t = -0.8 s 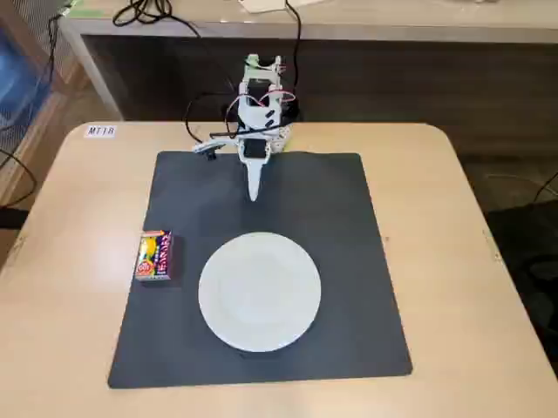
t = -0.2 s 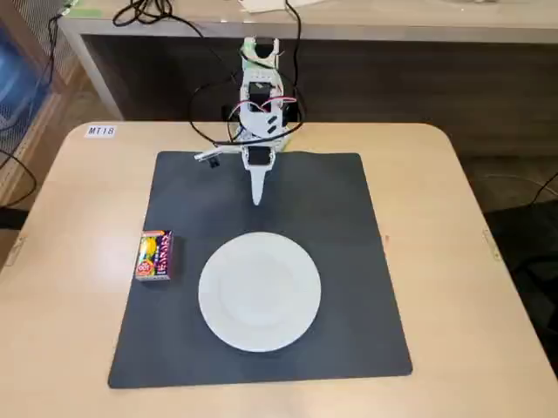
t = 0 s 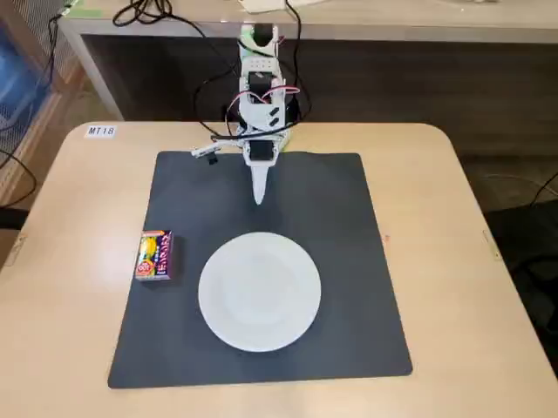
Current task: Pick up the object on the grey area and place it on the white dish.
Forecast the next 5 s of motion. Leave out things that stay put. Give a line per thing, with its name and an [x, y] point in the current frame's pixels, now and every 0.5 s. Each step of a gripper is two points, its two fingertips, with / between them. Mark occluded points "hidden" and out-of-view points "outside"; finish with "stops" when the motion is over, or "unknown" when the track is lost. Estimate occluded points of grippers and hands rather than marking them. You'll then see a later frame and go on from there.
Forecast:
white robot gripper: [258, 204]/[259, 201] [252, 227]/[253, 224] [227, 255]/[229, 252] [184, 237]/[188, 236] [162, 237]/[167, 237] [153, 246]/[165, 245] [140, 243]/[170, 243] [131, 241]/[173, 243] [136, 246]/[172, 246] [140, 250]/[171, 248] [143, 251]/[171, 248]

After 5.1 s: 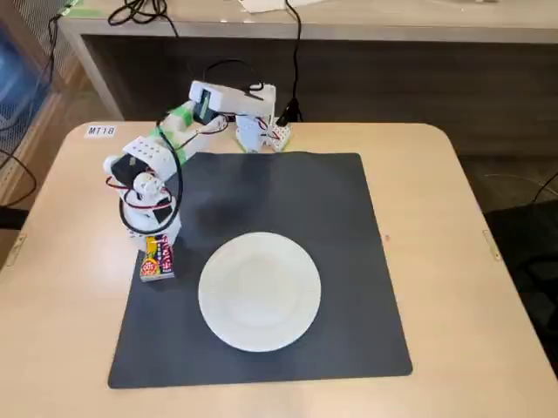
colorful candy box: [157, 256] [159, 256] [174, 264] [209, 277] [256, 290] [269, 293] stops
white robot gripper: [143, 251]/[171, 248] [145, 252]/[173, 248] [160, 263]/[186, 256] [195, 277]/[215, 266] [253, 300]/[259, 277] [281, 315]/[276, 282] outside [266, 190]/[266, 186] [263, 197]/[263, 194] [261, 202]/[261, 199] [259, 201]/[259, 199]

